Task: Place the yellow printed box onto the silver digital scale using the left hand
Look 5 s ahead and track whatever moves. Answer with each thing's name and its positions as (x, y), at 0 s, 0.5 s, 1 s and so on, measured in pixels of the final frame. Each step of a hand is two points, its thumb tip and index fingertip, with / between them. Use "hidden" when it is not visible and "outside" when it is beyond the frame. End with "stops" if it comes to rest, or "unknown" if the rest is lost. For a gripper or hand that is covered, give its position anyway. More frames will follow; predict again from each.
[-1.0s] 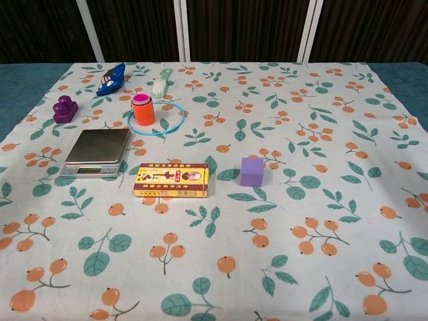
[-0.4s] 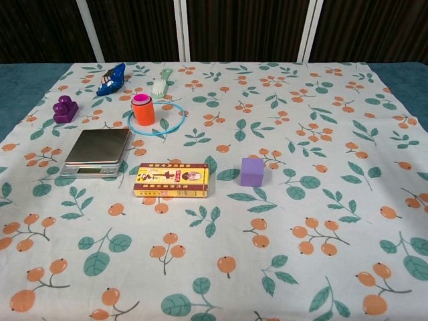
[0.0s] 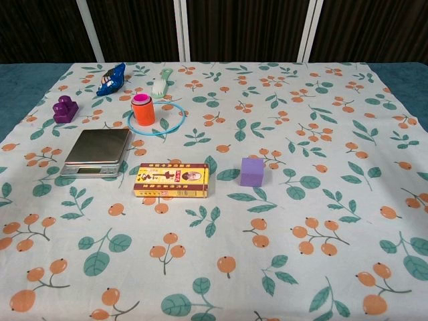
five-fingered robot hand: outside outside (0, 171)/(25, 126) (5, 192)/(48, 157) (16, 192)/(60, 162) (21, 195)/(66, 166) (23, 197)/(67, 169) (24, 197)/(69, 170) (27, 187)/(70, 156) (24, 167)/(72, 92) (75, 139)/(120, 56)

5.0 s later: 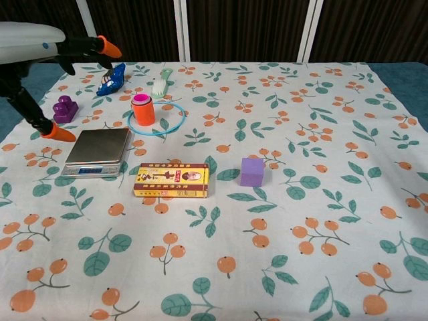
yellow printed box: (171, 180) (171, 180) (171, 180) (171, 181) (172, 181) (162, 161) (121, 128) (86, 124) (92, 140) (90, 138) (91, 141)
five-fingered robot hand: (75, 139)/(120, 56) (142, 185)/(179, 112) (156, 195)/(189, 132) (160, 202)/(187, 152) (162, 202)/(182, 163) (151, 180)/(172, 143) (111, 146)/(133, 110) (75, 141)/(98, 108) (83, 156)/(105, 126) (80, 154)/(102, 124) (73, 150)/(108, 106)

